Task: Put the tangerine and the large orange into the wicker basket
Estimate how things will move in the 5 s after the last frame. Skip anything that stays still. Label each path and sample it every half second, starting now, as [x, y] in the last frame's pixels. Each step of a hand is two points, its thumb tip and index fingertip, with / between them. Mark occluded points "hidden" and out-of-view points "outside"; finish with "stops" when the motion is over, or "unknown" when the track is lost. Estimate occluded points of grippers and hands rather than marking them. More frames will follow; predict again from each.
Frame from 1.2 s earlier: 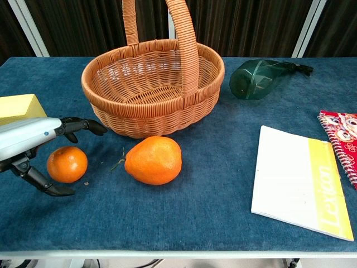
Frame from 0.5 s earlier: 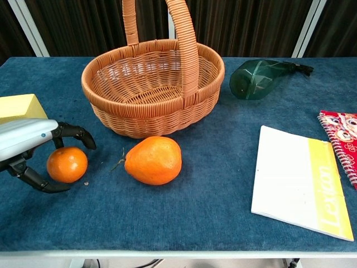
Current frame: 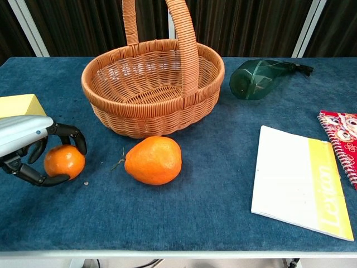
small tangerine: [64, 162] [39, 95] [97, 45] [143, 62] [153, 87] [155, 92] stops
robot hand: [69, 177]/[84, 154] [47, 111]/[62, 86] [105, 57]/[115, 37] [151, 71]/[157, 55] [159, 90]/[169, 67] [137, 77]/[149, 48] [76, 92]/[90, 60] [28, 150]/[45, 114] [70, 184]/[93, 136] [109, 186]/[133, 134] [142, 186]/[166, 135]

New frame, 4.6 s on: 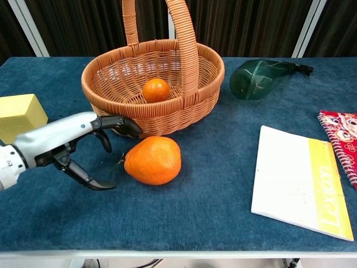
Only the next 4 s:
large orange with stem: [154, 160] [155, 161] [157, 162] [149, 165] [95, 67] [129, 59] [144, 76] [121, 89] [121, 89]
robot hand: [116, 186]/[141, 133] [148, 186]/[172, 136] [160, 186]/[181, 142] [156, 184]/[172, 146] [107, 84]/[117, 44] [140, 72]/[147, 40] [154, 80]/[164, 48] [123, 67]/[137, 31] outside

